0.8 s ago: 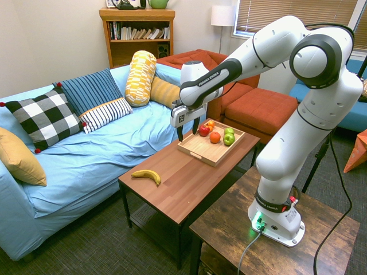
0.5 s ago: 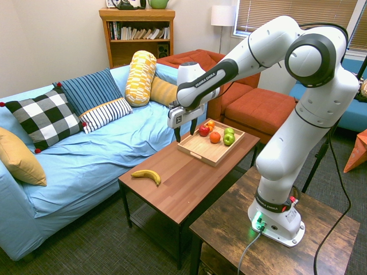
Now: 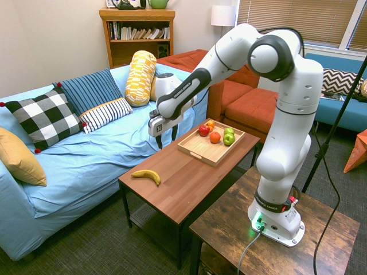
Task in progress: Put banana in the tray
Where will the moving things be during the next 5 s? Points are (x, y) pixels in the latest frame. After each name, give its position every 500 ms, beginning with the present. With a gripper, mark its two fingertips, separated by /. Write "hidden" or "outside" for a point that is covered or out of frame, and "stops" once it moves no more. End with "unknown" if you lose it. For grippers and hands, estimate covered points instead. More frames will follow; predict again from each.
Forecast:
yellow banana: (147, 175) (147, 175) (147, 175) (147, 175) (147, 176) (150, 166) (165, 151) (192, 144) (206, 144) (206, 148) (206, 148)
robot gripper: (161, 149)/(173, 141) (153, 173)/(163, 164) (151, 179)/(162, 170) (150, 183)/(160, 174) (152, 182)/(159, 176) (156, 171)/(161, 166) (170, 156)/(175, 151) (197, 149)/(202, 145) (210, 149)/(215, 145) (209, 153)/(215, 149) (206, 152)/(216, 149)

